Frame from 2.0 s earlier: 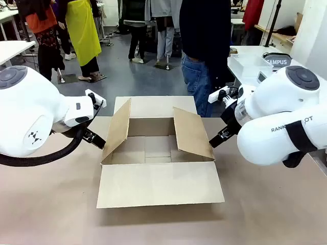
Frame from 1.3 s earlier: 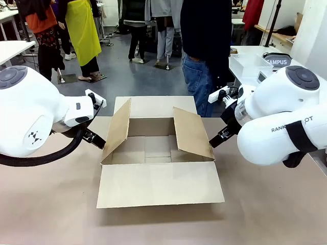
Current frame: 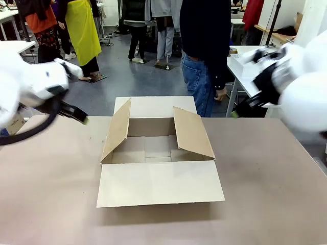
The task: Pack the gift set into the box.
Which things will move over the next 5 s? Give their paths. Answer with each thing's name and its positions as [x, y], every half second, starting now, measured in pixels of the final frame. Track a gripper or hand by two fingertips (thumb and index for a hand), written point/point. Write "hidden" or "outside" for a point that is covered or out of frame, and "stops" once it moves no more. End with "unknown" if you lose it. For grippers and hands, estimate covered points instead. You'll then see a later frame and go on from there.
hand on the left: [215, 99]/[220, 101] [213, 99]/[219, 101] [257, 77]/[263, 78] [267, 71]/[270, 77] outside outside outside outside outside outside outside
robot's left gripper: [85, 122]/[65, 114] [6, 113]/[9, 121] outside outside [47, 129]/[52, 130] [73, 131]/[72, 129] [125, 107]/[100, 114] [131, 115]/[105, 120] [133, 123]/[103, 123] [138, 125]/[109, 123] [134, 129]/[107, 127]
robot's right gripper: [255, 104]/[235, 114] [309, 120]/[304, 110] outside outside [246, 112]/[230, 108] [221, 119]/[202, 120] [203, 132]/[180, 128] stops

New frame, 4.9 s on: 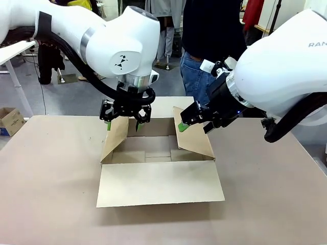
robot's left gripper: [137, 130]/[110, 128] [119, 122]/[90, 122] [98, 120]/[68, 123] [92, 128]/[65, 137] [93, 130]/[68, 140] stops
robot's right gripper: [204, 132]/[181, 129] [204, 132]/[181, 129] [204, 132]/[181, 129] [204, 132]/[181, 129] [204, 132]/[181, 129] [203, 131]/[178, 130] [217, 131]/[187, 135] [209, 127]/[181, 136] [185, 125]/[161, 133] [185, 129]/[161, 135] [187, 129]/[163, 136]

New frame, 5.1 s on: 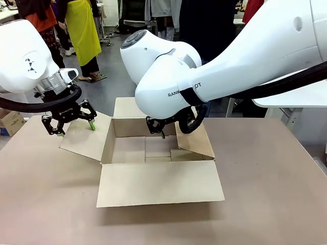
white plastic basket: hidden hidden hidden hidden hidden hidden [243, 59] [230, 62] [217, 65] [197, 85] [176, 111]
white digital clock: hidden hidden hidden hidden hidden hidden hidden [207, 60] [193, 63] [172, 82] [148, 106]
grey CAMPUS pencil case: hidden hidden hidden hidden hidden hidden hidden hidden [228, 63] [212, 83] [194, 108]
hand on the left: outside outside outside outside outside outside [221, 50]/[223, 57] [200, 50]/[204, 58] [186, 54]/[188, 62] [168, 71]/[164, 80] [147, 92]/[137, 103]
robot's right gripper: [190, 128]/[167, 135] [206, 116]/[183, 126] [218, 107]/[194, 117] [243, 116]/[217, 120] [244, 128]/[219, 127] [242, 125]/[217, 126] stops

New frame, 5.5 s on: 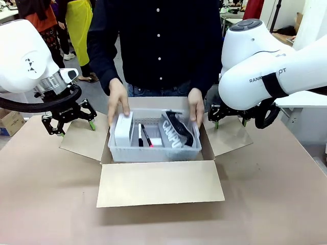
white plastic basket: [155, 136] [156, 146] [156, 146] [156, 146] [156, 146] [156, 146] [156, 146] [156, 146] [156, 146] hidden hidden
white digital clock: [124, 131] [127, 144] [127, 144] [127, 144] [127, 144] [127, 144] hidden hidden hidden hidden hidden
grey CAMPUS pencil case: [176, 132] [176, 145] [176, 145] [176, 145] [176, 145] [176, 145] [176, 145] [176, 145] [176, 145] hidden hidden
black pen with red end: [147, 136] [150, 150] [150, 150] [150, 150] [150, 150] [150, 150] [150, 150] [150, 150] [150, 150] hidden hidden
white marker with black cap: [140, 136] [143, 151] [143, 151] [143, 151] [143, 151] [143, 151] [143, 151] [143, 151] [143, 151] hidden hidden
hand on the left: [127, 114]/[110, 126] [137, 114]/[115, 130] outside outside outside [113, 105]/[115, 110] [116, 113]/[120, 125] [116, 142]/[108, 161] [111, 155]/[106, 174] [129, 139]/[121, 156] [141, 115]/[124, 121]
hand on the right: [193, 120]/[199, 127] [183, 113]/[199, 128] [193, 114]/[200, 122] [197, 112]/[201, 117] [198, 108]/[202, 114] [199, 104]/[203, 110] [194, 112]/[198, 118] [190, 118]/[202, 127] [185, 121]/[198, 125] [179, 123]/[188, 125] [181, 129]/[197, 140]
robot's left gripper: [93, 129]/[67, 139] [93, 129]/[67, 139] [93, 129]/[67, 139] [34, 100]/[18, 122] [3, 102]/[7, 131] outside outside stops
robot's right gripper: [243, 126]/[218, 126] [243, 126]/[218, 126] [243, 126]/[218, 126] [269, 107]/[249, 96] [294, 130]/[293, 110] [296, 118]/[292, 100] stops

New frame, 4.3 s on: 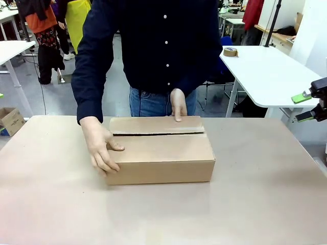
hand on the left: [124, 149]/[119, 170] [136, 125]/[123, 135] [143, 115]/[126, 120] [144, 115]/[126, 123] stops
hand on the right: [178, 120]/[184, 118] [181, 126]/[193, 134] [182, 130]/[197, 143] [181, 120]/[195, 134] [179, 114]/[193, 128] stops
robot's left gripper: outside outside outside [9, 100]/[13, 127] [86, 129]/[97, 139] [90, 121]/[101, 129] [127, 129]/[133, 117] [132, 130]/[135, 115] [142, 122]/[142, 102] [144, 149]/[145, 131] [146, 145]/[147, 127]
robot's right gripper: [296, 119]/[292, 101] [296, 119]/[292, 101] [296, 119]/[292, 101] [282, 116]/[279, 102] [208, 126]/[213, 130] [190, 126]/[199, 137] [164, 126]/[174, 144] [166, 123]/[173, 140] [173, 129]/[177, 144] [177, 126]/[177, 141] [177, 126]/[178, 141]

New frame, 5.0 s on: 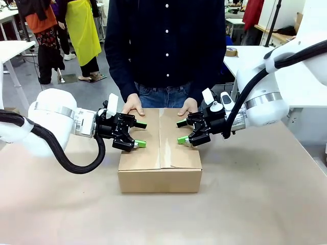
brown tape roll: [230, 52] [230, 52] [230, 52] [230, 52] [228, 48] [208, 48] [170, 55] [170, 70] [170, 82] [166, 90] [164, 93]
hand on the left: [144, 115]/[126, 125] [142, 112]/[125, 120] [166, 109]/[160, 115] outside outside [208, 50]/[206, 56] [155, 53]/[155, 57] [152, 69]/[149, 70] [164, 125]/[160, 134] [160, 176]/[155, 184] [168, 176]/[159, 185]
hand on the right: [179, 114]/[194, 128] [180, 113]/[193, 122] [181, 108]/[187, 112] [233, 53]/[237, 52] [231, 46]/[232, 51] [210, 43]/[211, 51] [168, 47]/[172, 52] [167, 55]/[173, 65] [168, 72]/[175, 84] [164, 82]/[172, 94] [161, 85]/[171, 96]

